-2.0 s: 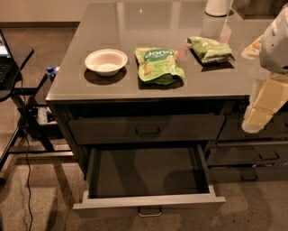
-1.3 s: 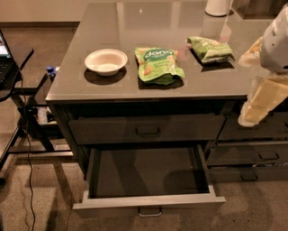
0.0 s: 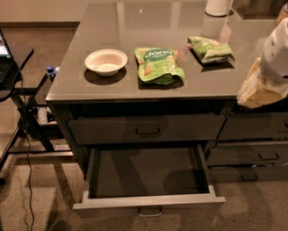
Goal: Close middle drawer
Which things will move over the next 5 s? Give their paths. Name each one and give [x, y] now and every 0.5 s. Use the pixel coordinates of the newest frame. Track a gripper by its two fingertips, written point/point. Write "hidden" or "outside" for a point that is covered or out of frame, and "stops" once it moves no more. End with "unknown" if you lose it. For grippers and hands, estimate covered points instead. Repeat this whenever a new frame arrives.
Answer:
robot gripper: [241, 103]/[239, 97] [239, 142]/[237, 135] [236, 182]/[233, 176] [234, 185]/[232, 179] [230, 206]/[227, 200] [222, 229]/[220, 227] [217, 229]/[215, 229] [212, 229]/[209, 229] [207, 229]/[204, 229] [201, 229]/[199, 229] [196, 229]/[194, 229]

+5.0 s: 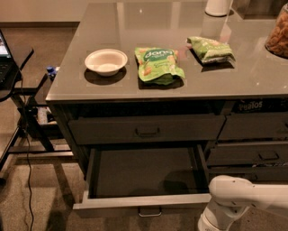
dark gray drawer with metal handle: [148, 178] [148, 178] [148, 178] [148, 177] [148, 175] [147, 171] [147, 167] [146, 158] [146, 154] [146, 153] [145, 146]
robot gripper: [196, 229]/[194, 229] [182, 229]/[179, 229] [176, 227]/[173, 225] [174, 221]/[172, 217] [175, 216]/[173, 213] [176, 211]/[173, 208] [175, 206]/[172, 202] [172, 195]/[169, 192] [170, 189]/[168, 186] [169, 186]/[167, 183] [170, 177]/[167, 174]

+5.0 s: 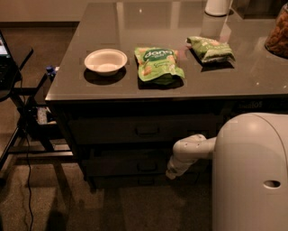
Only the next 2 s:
robot gripper: [170, 177]/[167, 174] [169, 177]/[167, 173] [169, 173]/[167, 170] [172, 170]/[170, 167] [177, 173]/[175, 170]

